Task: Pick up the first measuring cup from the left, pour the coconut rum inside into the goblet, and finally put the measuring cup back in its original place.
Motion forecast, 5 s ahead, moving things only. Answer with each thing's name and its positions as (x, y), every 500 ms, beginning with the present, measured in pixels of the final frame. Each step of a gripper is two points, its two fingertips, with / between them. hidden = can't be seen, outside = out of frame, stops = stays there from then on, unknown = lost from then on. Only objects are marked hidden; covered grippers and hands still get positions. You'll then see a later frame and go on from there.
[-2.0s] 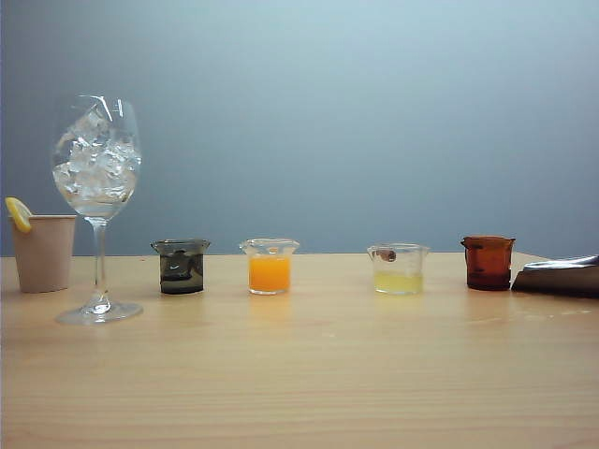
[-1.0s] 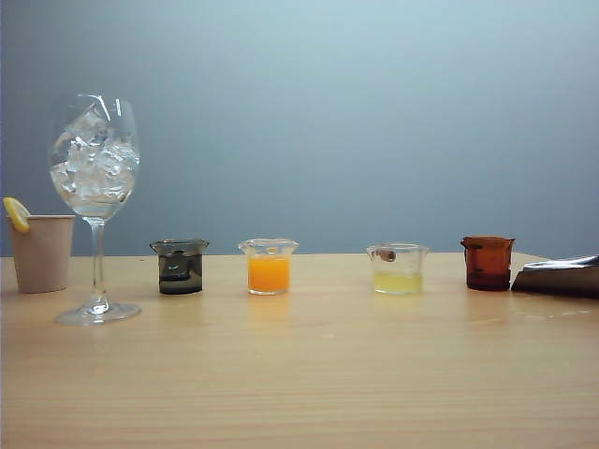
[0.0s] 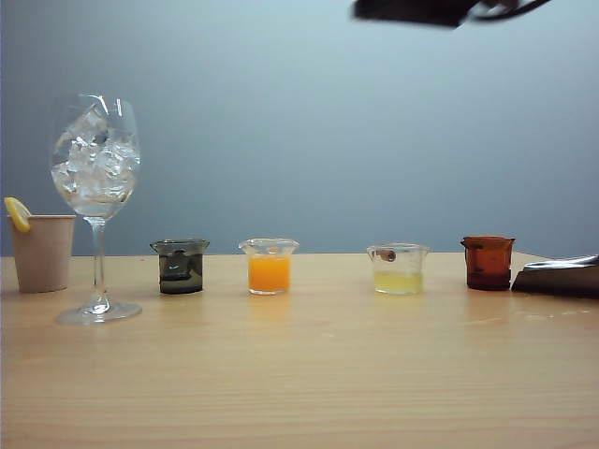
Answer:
robot's left gripper: outside outside outside/(7, 200) outside (7, 229)/(47, 218) (62, 234)/(103, 224) (51, 247)/(94, 236) (72, 245)/(102, 239) (86, 243)/(89, 242) (83, 238)/(87, 237) (64, 235)/(68, 234)
robot's right gripper: (349, 17)/(353, 18) (315, 85)/(319, 86) (315, 81)/(319, 82) (315, 82)/(319, 83) (315, 84)/(319, 85) (315, 84)/(319, 85) (310, 100)/(314, 101) (248, 190)/(252, 191) (205, 233)/(209, 233) (179, 254)/(183, 254) (172, 275)/(176, 275)

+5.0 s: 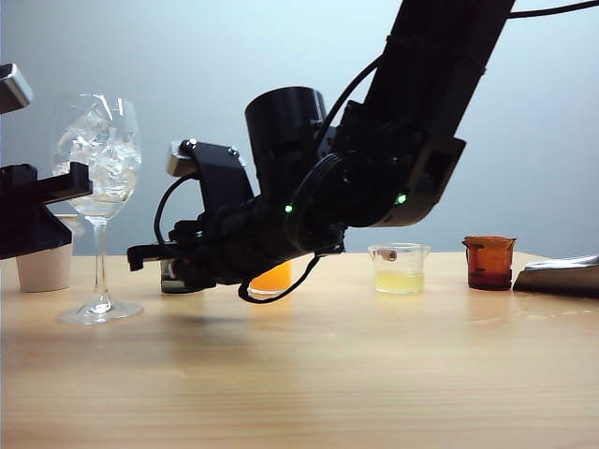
goblet with ice: (97, 208) (97, 208) (97, 208) (89, 208) (78, 209) stops
robot's left gripper: (65, 235)/(68, 234) (49, 244)/(53, 243) (48, 244)/(52, 243) stops
robot's right gripper: (173, 274)/(177, 273) (159, 288)/(163, 287) (145, 307)/(149, 307) (128, 310)/(132, 310) (155, 277)/(159, 277) (149, 272)/(204, 273) (155, 277)/(211, 278) (156, 274)/(210, 276) (181, 276)/(185, 276) (189, 279)/(193, 279) (208, 281)/(212, 281)

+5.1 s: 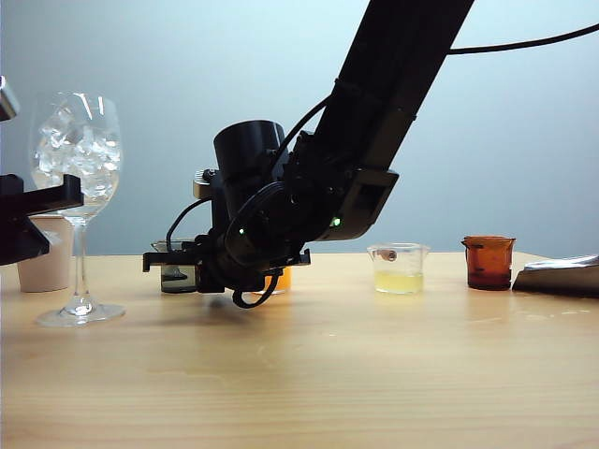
dark gray measuring cup: (181, 266) (181, 266) (181, 266) (181, 266) (181, 266) (181, 266) (181, 266) (177, 266) (172, 266) (161, 267) (159, 267)
measuring cup of orange juice: (269, 267) (274, 266) (281, 264) (285, 264) stops
robot's right gripper: (215, 280)/(218, 280) (239, 278)/(242, 278) (250, 277)/(253, 277) (197, 276)/(209, 276) (166, 269)/(216, 273) (156, 277)/(206, 281) (158, 277)/(208, 280) (151, 252)/(201, 256) (148, 266)/(197, 269) (135, 270)/(185, 274) (135, 270)/(185, 273)

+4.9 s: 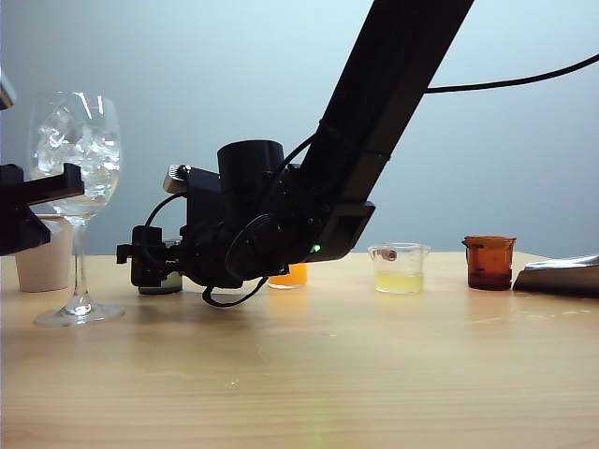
dark gray measuring cup: (159, 267) (154, 267) (149, 267) (146, 267) (144, 266) (157, 257) (160, 243) (166, 219) (183, 177) (188, 121) (183, 71)
robot's left gripper: (44, 235)/(48, 234) (44, 235)/(48, 234) (44, 235)/(48, 234) (44, 235)/(48, 234) (44, 235)/(48, 234) (44, 235)/(48, 234) (44, 227)/(48, 226) (39, 209)/(43, 208) (25, 185)/(29, 184) (26, 125)/(30, 124) (19, 85)/(23, 84)
robot's right gripper: (135, 270)/(185, 273) (124, 263)/(174, 267) (120, 273)/(170, 276) (122, 270)/(167, 272) (127, 270)/(163, 271) (136, 265)/(171, 266) (142, 251)/(177, 254) (150, 225)/(184, 229) (164, 183)/(197, 190) (172, 118)/(205, 126) (166, 73)/(199, 85)

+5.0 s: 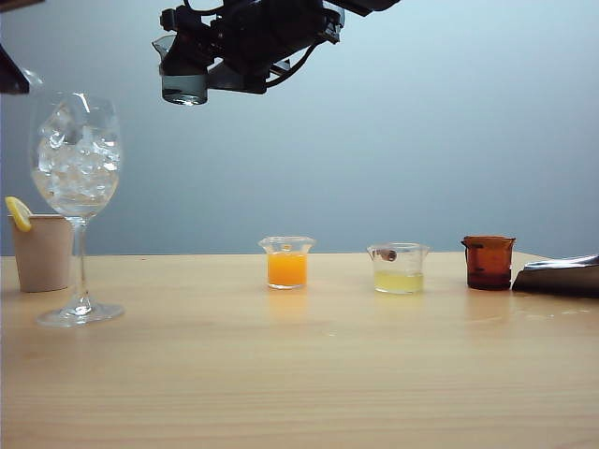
dark gray measuring cup: (183, 69) (159, 68) (139, 55) (133, 54) (131, 60) (126, 71) (121, 70) (117, 69) (115, 68) (114, 65) (115, 57)
robot's left gripper: (18, 84)/(22, 83) outside outside outside outside outside outside outside outside outside outside/(1, 42)
robot's right gripper: (165, 73)/(198, 84) (142, 75)/(176, 86) (122, 60)/(156, 67) (117, 62)/(150, 63) (118, 71)/(149, 67) (112, 81)/(140, 72) (108, 83)/(133, 68) (106, 85)/(128, 65) (111, 88)/(130, 65) (113, 88)/(128, 61) (116, 81)/(130, 52)

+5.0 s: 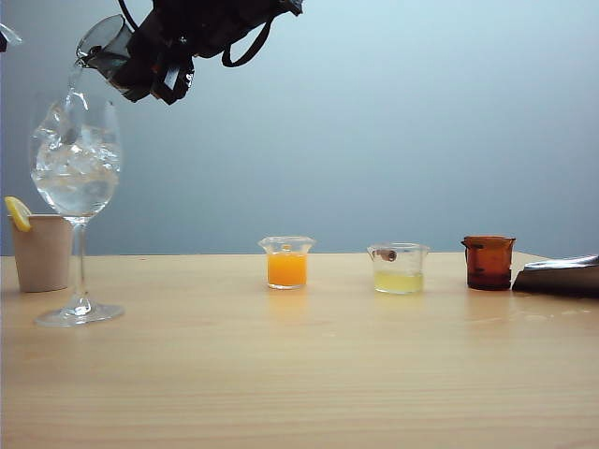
dark gray measuring cup: (115, 57) (113, 55) (108, 51) (104, 47) (99, 44) (101, 42) (113, 45) (160, 77) (219, 119) (212, 177) (182, 219)
robot's right gripper: (116, 81)/(130, 51) (110, 80)/(121, 48) (111, 80)/(117, 43) (113, 78)/(115, 38) (104, 73)/(104, 30) (103, 70)/(101, 26) (103, 69)/(109, 30) (188, 59)/(218, 55) (206, 129)/(239, 128) (181, 189)/(219, 188) (164, 229)/(203, 228)

